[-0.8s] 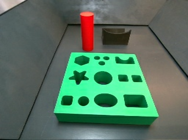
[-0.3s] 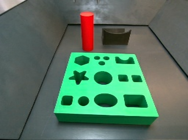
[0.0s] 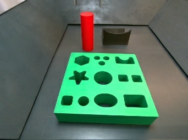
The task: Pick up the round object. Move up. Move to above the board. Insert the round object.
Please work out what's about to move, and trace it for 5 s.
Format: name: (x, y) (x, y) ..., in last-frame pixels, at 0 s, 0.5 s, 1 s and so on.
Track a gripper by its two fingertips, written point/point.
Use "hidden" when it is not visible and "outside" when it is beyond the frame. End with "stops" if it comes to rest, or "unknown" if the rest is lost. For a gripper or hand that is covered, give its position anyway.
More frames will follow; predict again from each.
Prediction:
red cylinder: (88, 32) (88, 32) (88, 32) (87, 31) (86, 31) (85, 32) (85, 26) (87, 15) (88, 6) (88, 5) (90, 6)
gripper: (100, 7)/(79, 6) (100, 13)/(79, 12) (99, 21)/(78, 21) (98, 23)/(78, 23) (92, 23)/(83, 22) (91, 23)/(81, 23) (90, 16)/(80, 16) outside outside outside outside

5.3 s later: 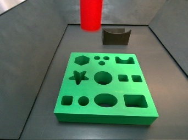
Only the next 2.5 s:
red cylinder: (91, 8) (105, 25) (105, 40) (104, 51) (106, 55) (104, 61)
gripper: outside (118, 3)/(98, 2) (114, 26)/(97, 25) (113, 41)/(97, 40) (116, 43)/(100, 41) (113, 54)/(98, 51)

